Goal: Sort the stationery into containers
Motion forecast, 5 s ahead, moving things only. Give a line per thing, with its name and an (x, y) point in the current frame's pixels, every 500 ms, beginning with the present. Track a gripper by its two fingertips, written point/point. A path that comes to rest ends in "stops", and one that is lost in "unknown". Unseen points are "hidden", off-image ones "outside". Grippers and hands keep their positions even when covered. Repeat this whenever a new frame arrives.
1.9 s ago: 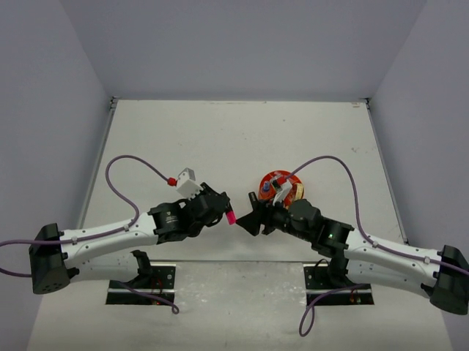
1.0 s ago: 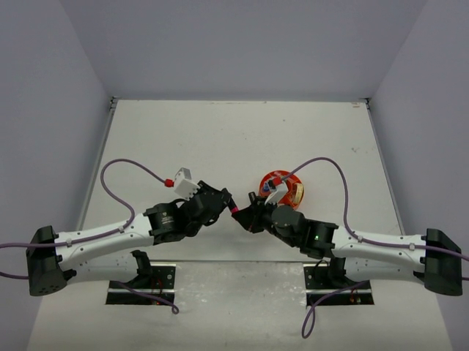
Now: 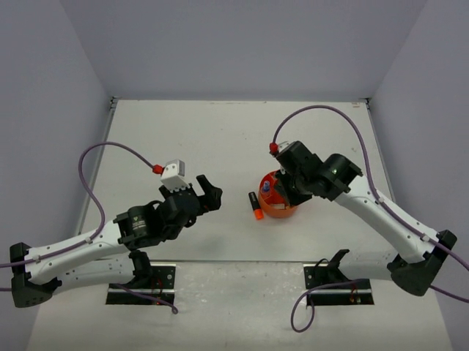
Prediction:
robot's left gripper: (195, 195)/(220, 190) (195, 198)/(220, 196) (195, 199)/(221, 198) (204, 201)/(230, 201) (225, 204)/(249, 200) (238, 191)/(256, 186) (236, 194)/(253, 190) (241, 194)/(252, 192) (237, 198)/(246, 197) (236, 210)/(248, 210) (245, 211)/(257, 210)
robot's right gripper: (288, 200)/(291, 198) (292, 194)/(295, 192) (288, 191)/(293, 189) (285, 179)/(298, 174) (295, 171)/(324, 166) (287, 179)/(313, 172) (287, 181)/(313, 172) stops

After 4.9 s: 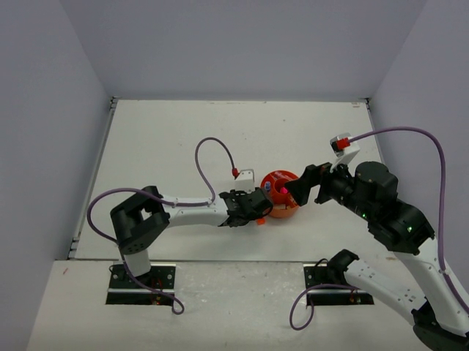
orange-capped black highlighter: (258, 211) (253, 211) (248, 211) hidden (225, 214) (215, 215) (211, 205) (210, 202) (211, 200) (238, 178) (290, 178)
robot's left gripper: (245, 210)/(257, 209) (249, 212)/(260, 211) (246, 210)/(252, 209) (219, 215)/(236, 213) (221, 209)/(226, 209) (211, 211)/(216, 209) (204, 199)/(207, 195) (207, 200)/(209, 195) (207, 199)/(210, 194) (197, 204)/(212, 184) (175, 183)/(201, 177)
robot's right gripper: (286, 183)/(310, 173) (286, 183)/(310, 174) (286, 185)/(309, 175) (285, 188)/(308, 177) (284, 190)/(306, 179) (258, 210)/(273, 198) (218, 226)/(235, 215) (212, 206)/(221, 203) (213, 208)/(216, 207) (237, 189)/(240, 188) (304, 181)/(307, 180)

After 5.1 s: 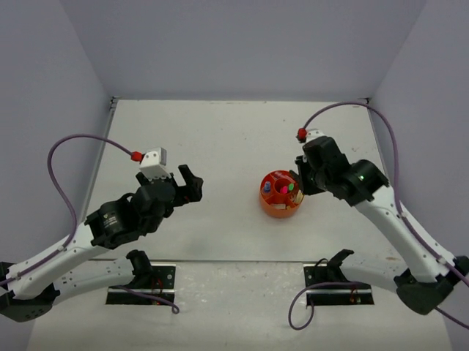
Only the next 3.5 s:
orange-capped black highlighter: (298, 178) (287, 182) (286, 188) (283, 189) stops
robot's left gripper: (173, 183)/(200, 179) (171, 193)/(199, 193) (170, 193)/(198, 192) (170, 194)/(197, 194) (168, 190)/(196, 185) (127, 166)/(154, 153) (118, 182)/(147, 171) (117, 183)/(145, 171)
robot's right gripper: (301, 185)/(304, 184) (290, 186)/(293, 184) (290, 191)/(293, 190) (281, 191)/(297, 184) (294, 168)/(324, 164) (354, 181)/(385, 188) (353, 189)/(383, 195) (349, 187)/(378, 194)

